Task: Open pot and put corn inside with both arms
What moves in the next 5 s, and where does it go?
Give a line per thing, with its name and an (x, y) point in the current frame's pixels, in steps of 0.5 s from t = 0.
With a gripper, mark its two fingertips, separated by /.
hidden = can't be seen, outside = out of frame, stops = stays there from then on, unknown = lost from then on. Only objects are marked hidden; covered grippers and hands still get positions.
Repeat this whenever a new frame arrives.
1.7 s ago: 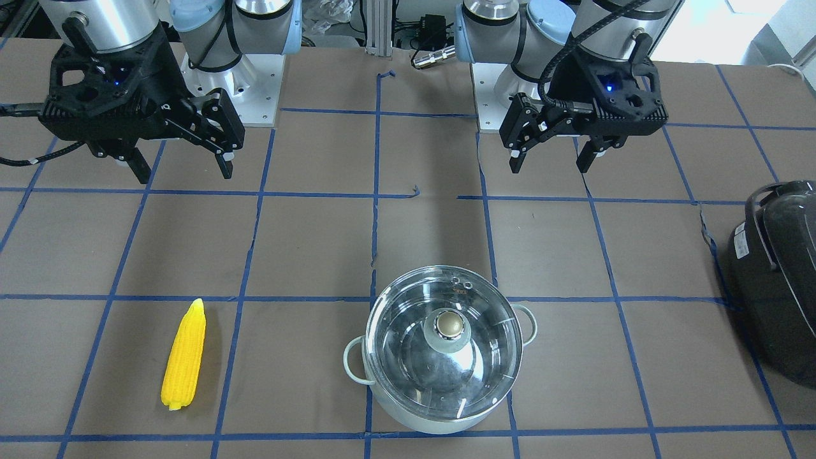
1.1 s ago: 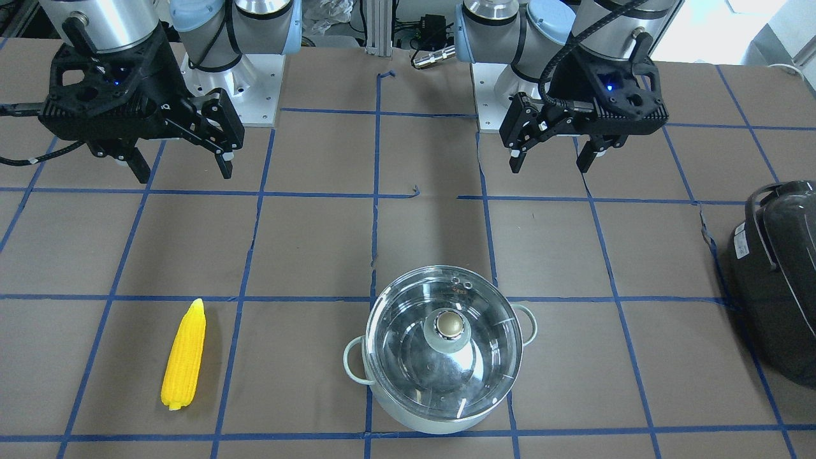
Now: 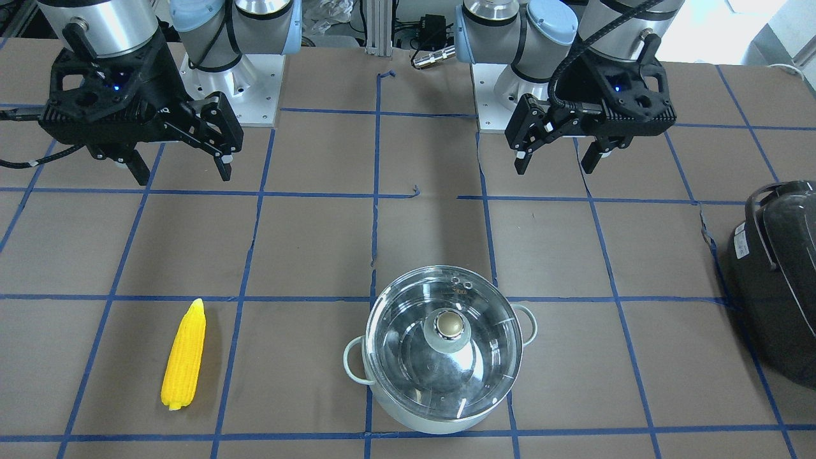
robot's right gripper: (226, 177)/(151, 182) (224, 178)/(149, 182) (214, 182)/(139, 185) (209, 182)/(134, 184) (208, 187)/(132, 193) (208, 203)/(132, 209) (205, 224)/(130, 230) (201, 223)/(125, 228) (200, 222)/(123, 226) (201, 222)/(125, 227) (194, 232)/(117, 237)

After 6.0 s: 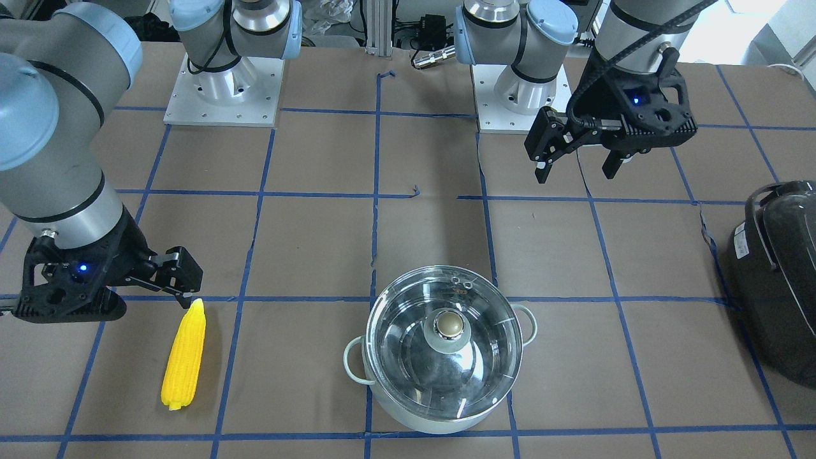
yellow corn cob: (184, 356) (184, 356) (184, 356) (184, 356) (184, 356) (183, 356) (181, 356) (178, 357) (213, 355) (270, 352) (327, 349)
glass pot lid: (444, 340) (444, 340) (444, 340) (444, 340) (444, 340) (450, 341) (485, 345) (520, 349) (556, 343) (592, 331) (628, 320)
robot's left gripper: (603, 175)/(541, 179) (589, 249)/(531, 255) (544, 311)/(486, 320) (495, 326)/(436, 333) (479, 321)/(422, 326) (471, 320)/(423, 325) (463, 323)/(432, 326) (509, 329)/(477, 333) (619, 333)/(587, 333) (683, 335)/(654, 329) (677, 313)/(650, 307)
robot's right gripper: (187, 300)/(116, 304) (181, 336)/(116, 338) (198, 357)/(141, 358) (195, 365)/(140, 368) (203, 368)/(150, 372) (206, 369)/(156, 373) (203, 371)/(159, 373) (194, 373)/(165, 374) (178, 374)/(157, 374) (192, 361)/(170, 362) (309, 349)/(286, 350)

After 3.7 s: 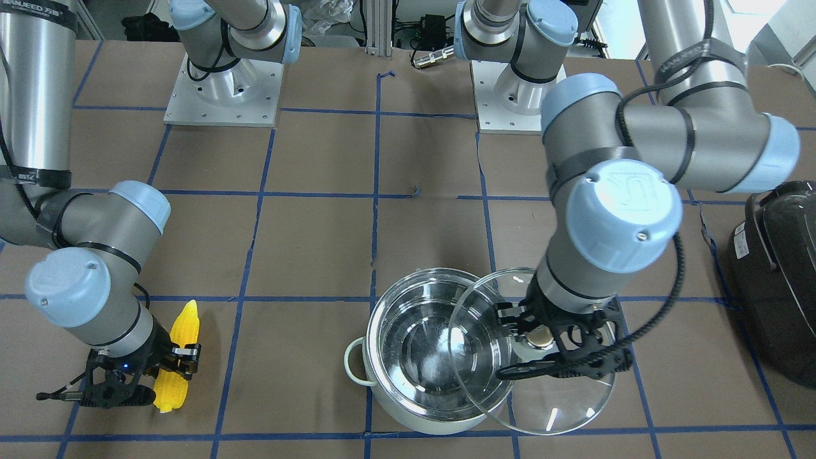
yellow corn cob: (177, 357) (234, 354) (292, 351) (349, 348) (393, 345) (436, 342) (454, 340) (455, 340) (456, 342) (455, 348) (454, 353)
glass pot lid: (533, 351) (569, 339) (606, 327) (642, 315) (638, 313) (628, 313) stops
robot's left gripper: (554, 330)/(522, 334) (650, 333)/(618, 330) (682, 327)/(654, 321) (667, 305)/(641, 299) (653, 300)/(628, 296) (645, 301)/(620, 297) (647, 301)/(615, 297) (664, 301)/(615, 293) (687, 283)/(631, 272) (686, 226)/(621, 217) (620, 172)/(554, 171)
robot's right gripper: (190, 374)/(164, 375) (175, 370)/(154, 371) (226, 353)/(203, 355) (359, 353)/(335, 352) (433, 353)/(410, 352) (461, 346)/(441, 346) (461, 344)/(442, 344) (462, 342)/(443, 342) (467, 346)/(445, 347) (472, 347)/(437, 349) (479, 340)/(422, 341)

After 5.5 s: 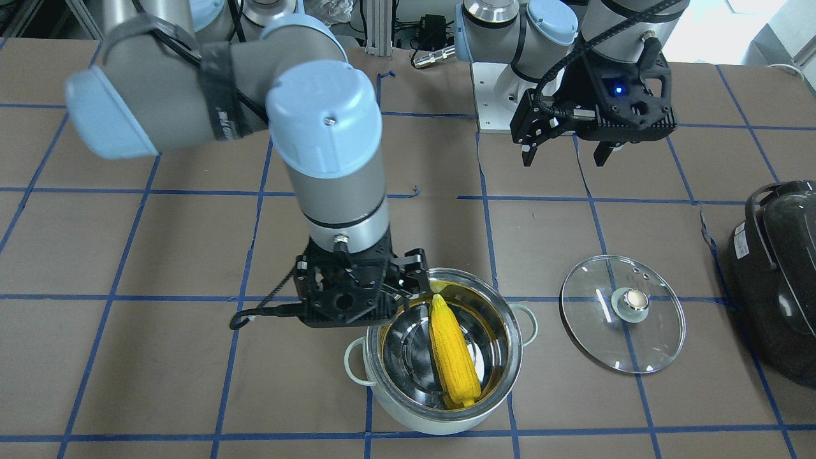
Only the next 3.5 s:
robot's right gripper: (405, 303)/(338, 306) (259, 243)/(183, 246) (241, 180)/(171, 182) (244, 177)/(172, 186) (236, 184)/(159, 191) (223, 187)/(146, 189) (218, 184)/(141, 184) (217, 184)/(140, 184)

